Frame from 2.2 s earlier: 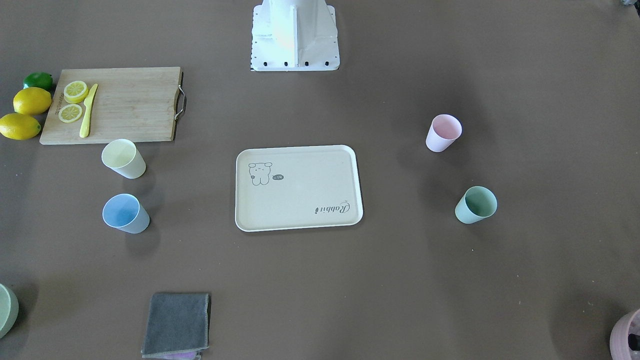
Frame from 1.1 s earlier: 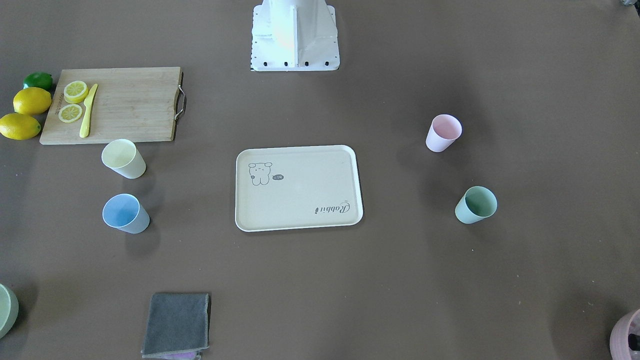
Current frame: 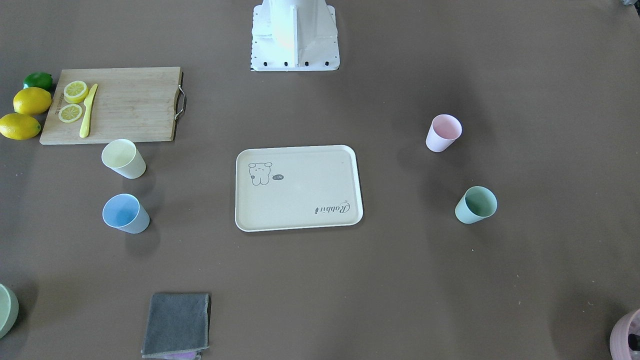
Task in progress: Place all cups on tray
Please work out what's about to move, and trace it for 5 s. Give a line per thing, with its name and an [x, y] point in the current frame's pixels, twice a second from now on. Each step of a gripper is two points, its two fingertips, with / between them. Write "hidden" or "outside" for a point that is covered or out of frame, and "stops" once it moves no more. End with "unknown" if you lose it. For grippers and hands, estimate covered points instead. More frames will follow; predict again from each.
cream cup: [124, 159] [124, 159] [124, 159] [124, 159] [124, 159] [124, 159] [124, 159] [124, 159] [125, 158] [129, 147] [148, 141]
robot's left gripper: outside outside outside outside outside outside outside outside outside outside/[626, 148] [574, 152]/[538, 145]
robot's right gripper: outside outside outside [25, 156]/outside [87, 153]/[47, 153] [105, 154]/[68, 154] [115, 154]/[78, 153] [122, 156]/[87, 155] [112, 157]/[108, 157] [116, 146]/[114, 146] [129, 139]/[127, 139]

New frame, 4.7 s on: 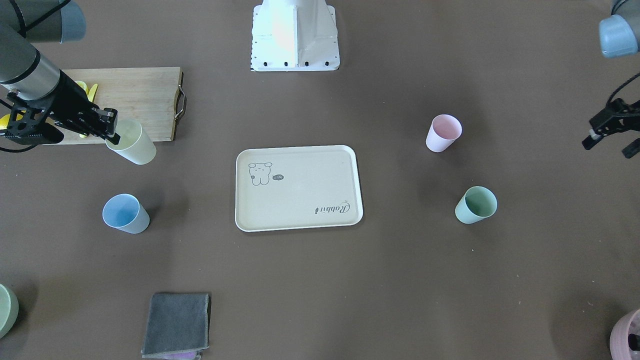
cream cup: [131, 142] [165, 140] [198, 137] [232, 135] [251, 147] [261, 153] stops
pink cup: [443, 133] [443, 133] [443, 133] [443, 133] [443, 133] [443, 133] [443, 133] [443, 133] [443, 133] [443, 133] [426, 134]
robot's left gripper: [623, 156]/[586, 148] [535, 145]/[500, 139] [498, 137]/[465, 132] [495, 136]/[462, 131] [496, 137]/[463, 132] [496, 137]/[463, 132] [495, 137]/[462, 132] [483, 133]/[451, 129] [478, 131]/[452, 127] [468, 131]/[446, 128] [447, 133]/[446, 133]
robot's right gripper: [117, 141]/[116, 141] [142, 136]/[140, 136] [177, 132]/[176, 132] [218, 132]/[216, 132] [239, 145]/[238, 145] [250, 150]/[249, 150] [259, 155]/[243, 153] [262, 155]/[227, 150] [255, 156]/[219, 150] [251, 156]/[215, 150] [234, 158]/[197, 152]

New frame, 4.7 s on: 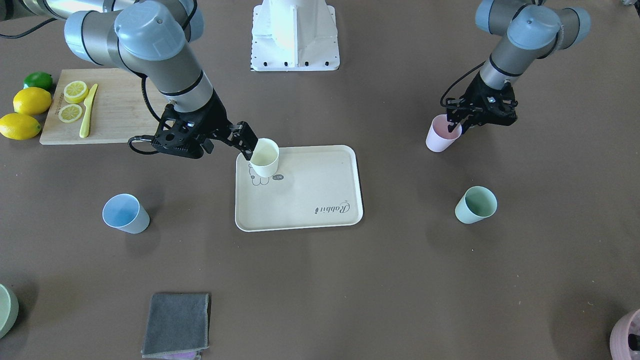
pink cup: [443, 133] [411, 134] [379, 136] [347, 137] [338, 139] [335, 145] [334, 152] [332, 159] stops
blue cup: [126, 213] [126, 213] [126, 213] [126, 213] [126, 213] [126, 213] [126, 213] [126, 213] [129, 212] [132, 210] [140, 208]
robot's left gripper: [454, 132]/[449, 131] [440, 134]/[439, 134] [399, 134]/[398, 134] [363, 135]/[362, 135] [346, 139]/[345, 139] [343, 150]/[342, 150] [344, 155]/[343, 155] [355, 154]/[333, 154] [361, 150]/[326, 149] stops
robot's right gripper: [246, 157]/[210, 151] [211, 159]/[173, 155] [151, 172]/[110, 171] [96, 205]/[51, 204] [76, 222]/[32, 221] [73, 222]/[29, 220] [78, 212]/[35, 210] [105, 208]/[64, 206] [116, 218]/[76, 217] [119, 209]/[101, 208] [119, 204]/[118, 204]

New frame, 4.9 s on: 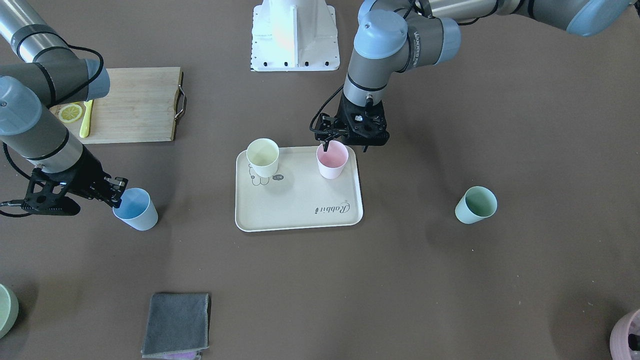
blue cup: [135, 209] [157, 206] [179, 203] [216, 201] [255, 199] [258, 199] [257, 199] stops
robot's left gripper: [362, 149]/[327, 148] [363, 150]/[328, 149] [398, 167]/[361, 162] [505, 202]/[459, 195] [558, 214]/[513, 211] [540, 211]/[499, 207] [519, 202]/[482, 198] [520, 199]/[484, 194] [513, 201]/[478, 197] [506, 202]/[472, 198] [503, 203]/[473, 200]
robot's right gripper: [118, 204]/[117, 204] [120, 202]/[119, 202] [155, 198]/[154, 197] [212, 196]/[211, 196] [242, 192]/[241, 192] [246, 190]/[245, 190] [245, 191]/[244, 190] [243, 192]/[242, 191] [240, 192]/[239, 192] [240, 193]/[238, 192] [254, 193]/[225, 188]

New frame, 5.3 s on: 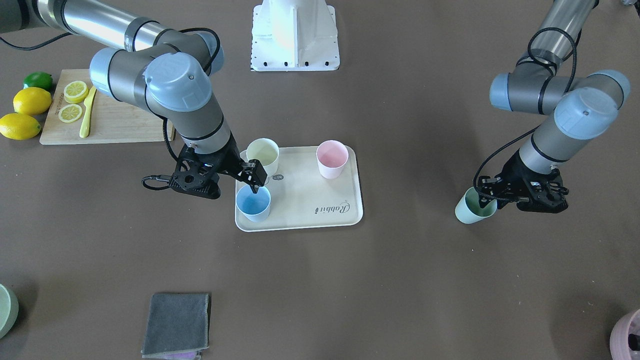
green cup: [476, 204] [464, 202] [451, 199] [414, 194] [356, 186] [338, 187] [338, 191] stops
robot's left gripper: [496, 205]/[479, 204] [480, 211]/[478, 211] [467, 205]/[466, 205] [404, 188]/[402, 188] [356, 180]/[355, 180] [350, 190]/[348, 190] [353, 194]/[350, 194] [366, 194]/[341, 194] [423, 186]/[383, 185] [551, 182]/[506, 178] outside/[595, 164]
robot's right gripper: [255, 189]/[218, 182] [245, 187]/[208, 179] [226, 177]/[188, 167] [191, 172]/[151, 161] [168, 174]/[126, 164] [164, 174]/[123, 165] [165, 174]/[123, 165] [159, 174]/[117, 165] [116, 164]/[73, 158] [34, 154]/outside outside

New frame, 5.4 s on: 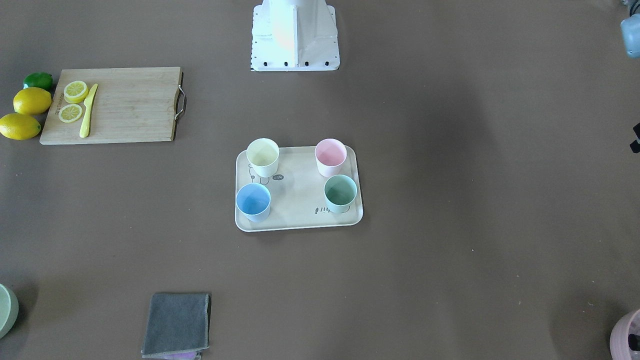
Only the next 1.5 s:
robot's left gripper: outside/[630, 151] outside stops

